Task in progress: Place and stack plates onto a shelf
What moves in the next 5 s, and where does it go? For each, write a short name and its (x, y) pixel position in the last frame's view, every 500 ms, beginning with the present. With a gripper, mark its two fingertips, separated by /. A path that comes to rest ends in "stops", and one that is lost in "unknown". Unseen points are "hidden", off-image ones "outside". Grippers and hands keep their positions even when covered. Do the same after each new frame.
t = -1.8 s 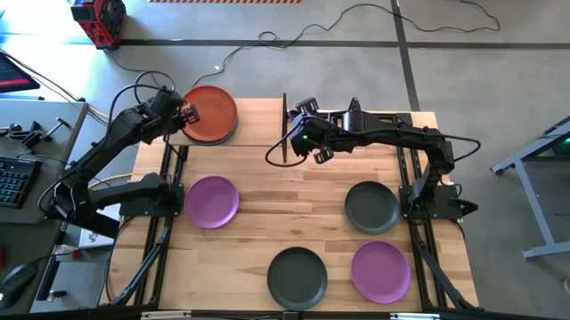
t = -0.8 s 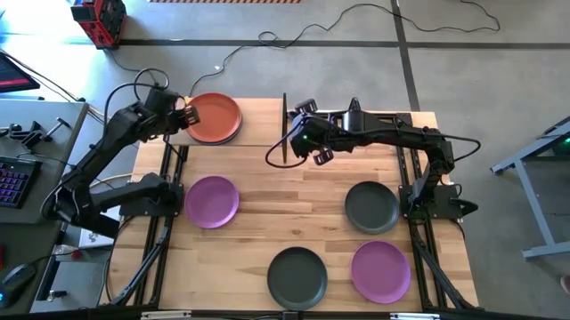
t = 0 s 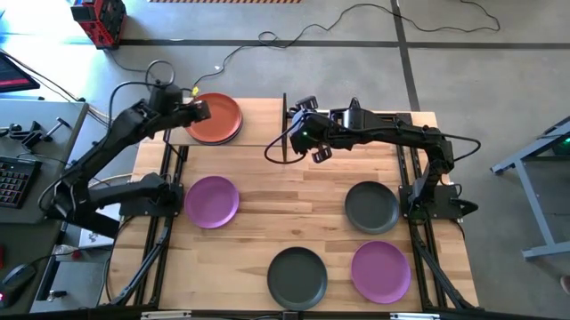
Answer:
robot's left gripper: (202, 113)/(205, 112) (203, 122)/(207, 121) (203, 123)/(206, 123) (205, 120)/(209, 119) (235, 95)/(238, 95) (253, 114)/(256, 115) (248, 118)/(251, 119) (246, 118)/(249, 119) (240, 120)/(244, 120) (224, 116)/(228, 116) (207, 118)/(209, 118)

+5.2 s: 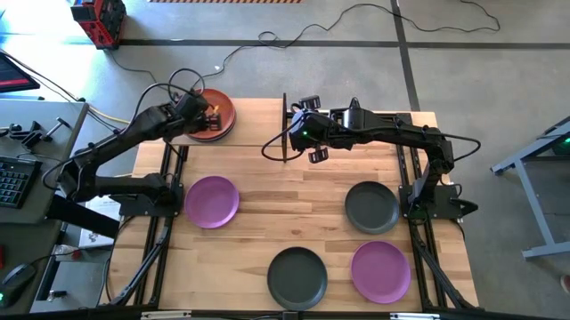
robot's left gripper: (204, 120)/(204, 120) (194, 122)/(194, 122) (187, 122)/(187, 122) (196, 112)/(196, 112) (218, 139)/(218, 139) (226, 170)/(226, 170) (223, 191)/(223, 191) stops
robot's right gripper: (302, 131)/(300, 122) (302, 131)/(300, 122) (302, 131)/(300, 122) (302, 132)/(301, 122) (302, 161)/(305, 153) (299, 204)/(303, 197) (301, 236)/(305, 228) (304, 246)/(308, 239) (297, 247)/(302, 240) (297, 251)/(301, 244) (296, 253)/(299, 246)

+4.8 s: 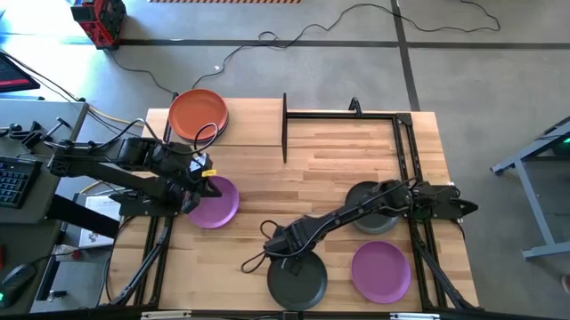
dark gray plate: (297, 278) (297, 278) (293, 275) (291, 261) (288, 240) (284, 190) (264, 127) (258, 114) stops
robot's left gripper: (221, 195)/(221, 195) (221, 195)/(221, 195) (221, 195)/(221, 195) (223, 193)/(223, 193) (225, 193)/(225, 193) (229, 181)/(229, 181) (229, 170)/(229, 170) stops
robot's right gripper: (297, 252)/(300, 244) (297, 253)/(300, 246) (302, 246)/(302, 246) (302, 237)/(302, 237) (303, 218)/(303, 218) (302, 170)/(302, 170) (288, 114)/(288, 114) (279, 79)/(279, 79) (277, 92)/(277, 92) (274, 97)/(274, 97) (274, 99)/(274, 99)

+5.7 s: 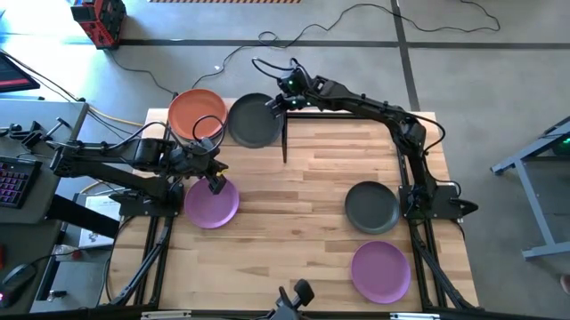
robot's left gripper: (228, 167)/(228, 167) (228, 168)/(228, 168) (228, 168)/(228, 169) (228, 168)/(228, 169) (228, 172)/(229, 172) (228, 182)/(228, 182) stops
robot's right gripper: (274, 102)/(274, 102) (273, 103)/(273, 103) (273, 104)/(273, 104) (275, 103)/(275, 103) (272, 103)/(276, 101) (259, 132)/(262, 129) (255, 115)/(258, 111) (263, 125)/(266, 121) (264, 138)/(266, 134) (263, 140)/(266, 136) (258, 140)/(261, 136)

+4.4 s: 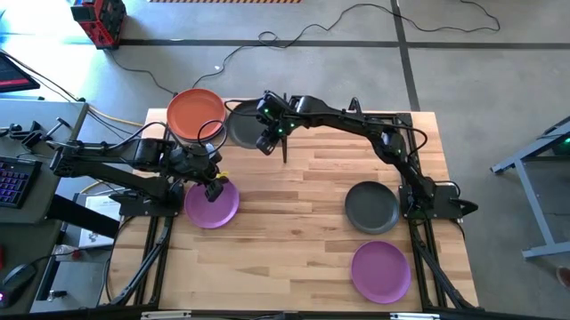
robot's left gripper: (228, 180)/(228, 180) (228, 181)/(228, 181) (228, 180)/(228, 181) (228, 183)/(228, 183) (225, 200)/(225, 200) (226, 213)/(226, 213) (226, 215)/(228, 216) (232, 213)/(237, 217) (229, 215)/(234, 219) (231, 217)/(232, 218) (227, 226)/(227, 226)
robot's right gripper: (264, 141)/(267, 137) (260, 141)/(263, 137) (254, 135)/(257, 131) (255, 132)/(258, 129) (265, 136)/(268, 132) (267, 154)/(270, 150) (276, 162)/(279, 157) (279, 164)/(282, 159) stops

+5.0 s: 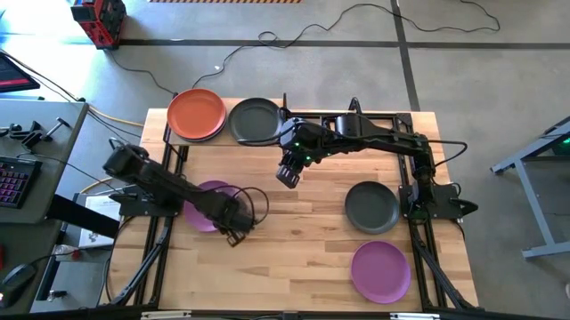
purple plate: (211, 205) (214, 209) (220, 204) (234, 196) (239, 188) (242, 182) (243, 173) (245, 152) (249, 125) (254, 114) (256, 114)
robot's left gripper: (227, 226)/(227, 226) (215, 234)/(215, 234) (206, 230)/(206, 230) (216, 219)/(216, 219) (220, 210)/(220, 210) (225, 201)/(225, 201) (226, 195)/(226, 195) (229, 177)/(229, 177) (241, 150)/(241, 151) (245, 135)/(245, 135) (245, 138)/(245, 138)
robot's right gripper: (281, 165)/(284, 160) (279, 165)/(284, 159) (273, 173)/(281, 168) (262, 178)/(270, 174) (261, 177)/(269, 173) (266, 173)/(274, 169) (262, 158)/(270, 154) (269, 130)/(277, 126) (276, 115)/(283, 111) (279, 110)/(286, 105) (280, 111)/(287, 106)

